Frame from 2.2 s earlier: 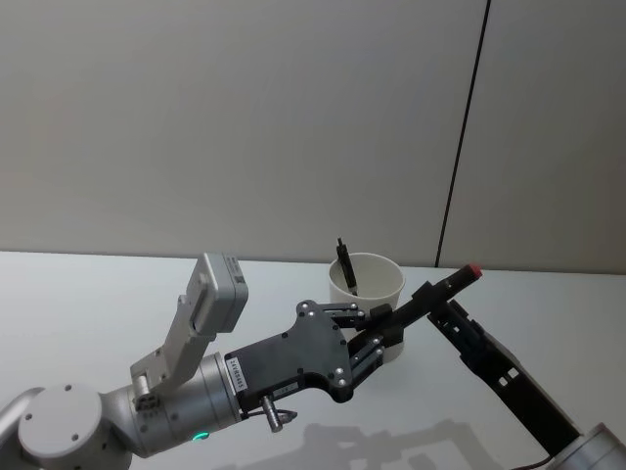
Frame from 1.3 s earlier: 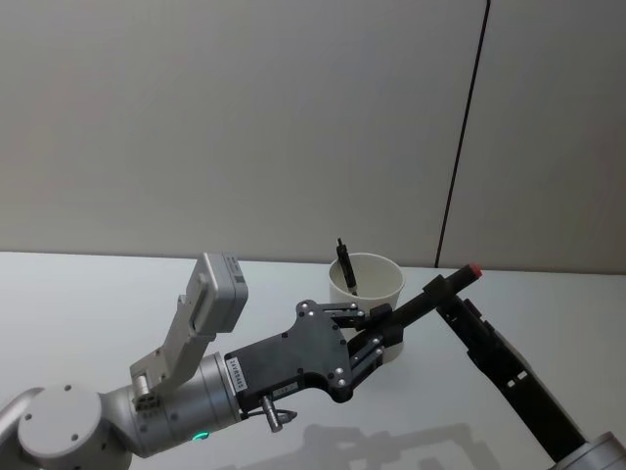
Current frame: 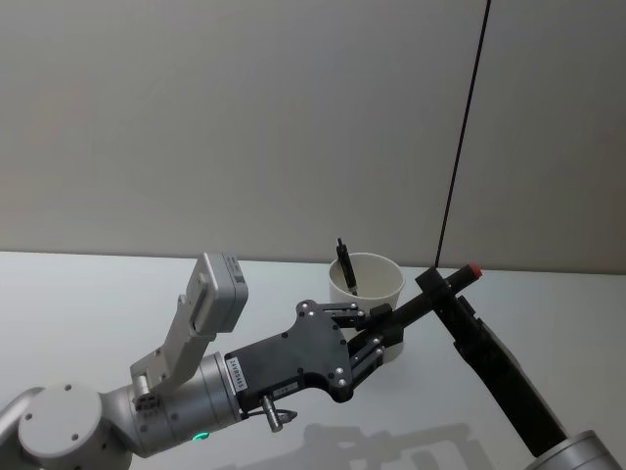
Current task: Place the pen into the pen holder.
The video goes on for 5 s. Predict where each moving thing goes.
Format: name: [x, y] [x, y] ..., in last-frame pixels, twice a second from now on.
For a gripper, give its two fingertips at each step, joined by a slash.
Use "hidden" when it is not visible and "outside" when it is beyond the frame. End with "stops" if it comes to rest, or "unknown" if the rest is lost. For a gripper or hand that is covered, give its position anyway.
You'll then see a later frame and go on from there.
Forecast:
black marker with red ends: [413, 310] [413, 310] [412, 309] [409, 307] [409, 308] [410, 308] [411, 302] [432, 280] [447, 249] [446, 219] [438, 209]
left gripper: [389, 309]/[401, 333] [389, 309]/[401, 333] [389, 309]/[401, 333] [389, 308]/[402, 333] [387, 303]/[407, 340] [380, 292]/[417, 353] stops
right gripper: [424, 274]/[435, 299] [424, 275]/[435, 298] [428, 279]/[436, 297] [433, 286]/[437, 296] [433, 285]/[437, 296] [434, 284]/[439, 295] [436, 275]/[441, 286] [458, 253]/[463, 262] [470, 223]/[477, 229] [467, 195]/[477, 197] [453, 187]/[467, 186]

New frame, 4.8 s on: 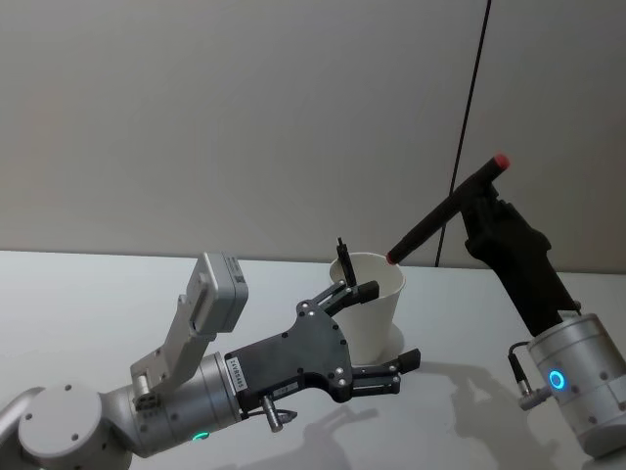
black marker with red ends: [447, 209] [424, 210] [401, 211] [392, 223] [386, 232] [380, 261] [374, 290] [370, 313] stops
left gripper: [378, 289]/[419, 357] [378, 289]/[419, 357] [378, 289]/[419, 357] [378, 289]/[419, 357] [378, 289]/[419, 357] [378, 289]/[419, 357] [378, 290]/[419, 357] [378, 290]/[419, 357] [376, 289]/[417, 356] [360, 286]/[403, 350] [315, 282]/[366, 335]
right gripper: [464, 187]/[476, 186] [438, 188]/[452, 187] [413, 189]/[427, 188] [399, 198]/[415, 197] [389, 208]/[406, 205] [376, 212]/[410, 205] [363, 216]/[415, 206] [363, 214]/[429, 203] [407, 196]/[472, 194] [421, 221]/[486, 217] [427, 288]/[494, 275]

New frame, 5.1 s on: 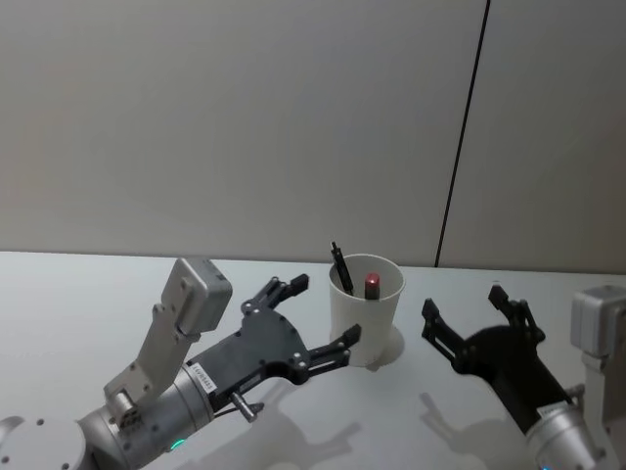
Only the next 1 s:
left gripper: [306, 281]/[358, 332] [258, 279]/[315, 321] [207, 277]/[269, 314]
right gripper: [428, 302]/[496, 287] [431, 327]/[500, 310] [431, 327]/[500, 310]

